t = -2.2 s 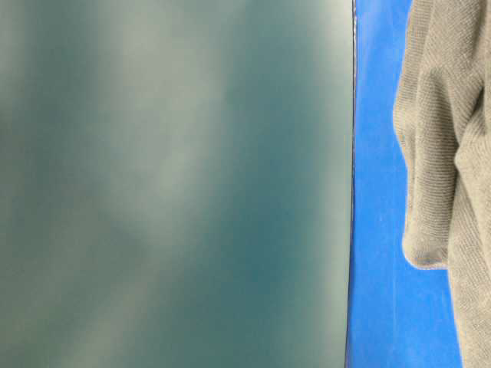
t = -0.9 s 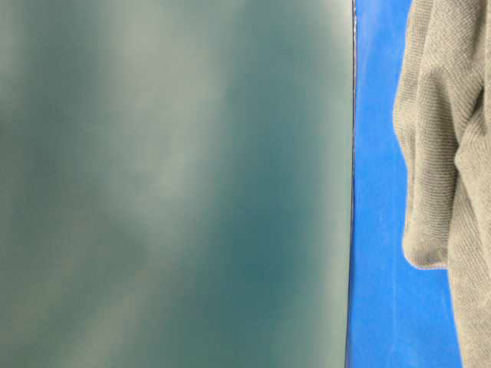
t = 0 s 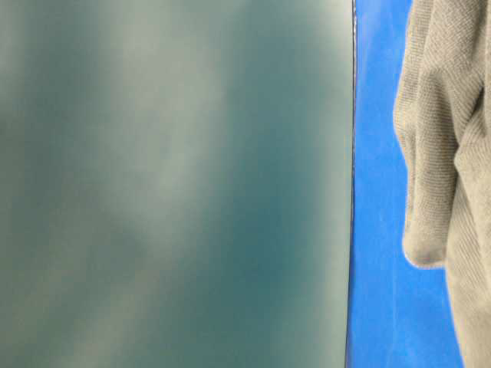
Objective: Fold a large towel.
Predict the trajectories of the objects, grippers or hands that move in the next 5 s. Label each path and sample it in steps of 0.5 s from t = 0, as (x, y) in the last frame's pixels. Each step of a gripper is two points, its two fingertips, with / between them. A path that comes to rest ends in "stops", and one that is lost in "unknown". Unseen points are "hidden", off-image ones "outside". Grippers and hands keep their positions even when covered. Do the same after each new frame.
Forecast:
large beige towel: (454, 157) (395, 169) (328, 175) (261, 181) (194, 188) (236, 184) (256, 184) (309, 183) (371, 181) (421, 181) (447, 182)

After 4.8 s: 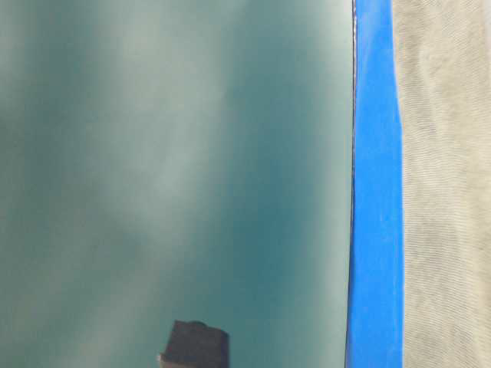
large beige towel: (447, 182) (447, 182) (447, 182) (447, 182) (448, 182) (448, 181) (407, 186) (355, 192) (303, 198) (256, 123) (260, 47)
left gripper: outside outside outside (380, 331)/(353, 316) (401, 333)/(385, 322) (422, 335)/(416, 328) outside outside outside outside outside

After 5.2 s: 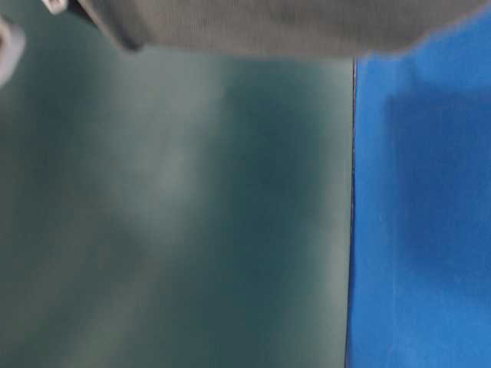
large beige towel: (280, 25) (333, 27) (432, 105) (420, 144) (425, 147) (432, 149) (432, 149) (433, 149) (432, 148) (425, 148) (403, 146)
left gripper: outside outside outside outside outside (213, 336)/(203, 315) (258, 253)/(246, 248) (345, 227)/(339, 223) (380, 224)/(376, 218) (366, 233)/(362, 226) (345, 267)/(339, 248)
right gripper: (132, 44)/(127, 41) (197, 64)/(195, 59) (273, 158)/(274, 153) (288, 191)/(290, 186) (252, 144)/(254, 138) (194, 67)/(197, 62) (266, 41)/(270, 36) (354, 66)/(357, 60) (380, 83)/(383, 76) (367, 78)/(370, 72) (331, 47)/(334, 41)

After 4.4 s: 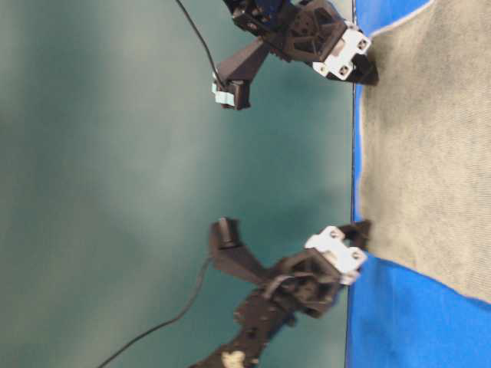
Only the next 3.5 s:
large beige towel: (429, 149) (407, 146) (386, 144) (442, 148) (462, 148) stops
left gripper: (370, 226)/(367, 222) (349, 260)/(344, 244) (329, 295)/(321, 267) outside outside outside outside outside
right gripper: (374, 84)/(377, 78) (338, 53)/(341, 47) (301, 22)/(304, 16) outside outside outside outside outside

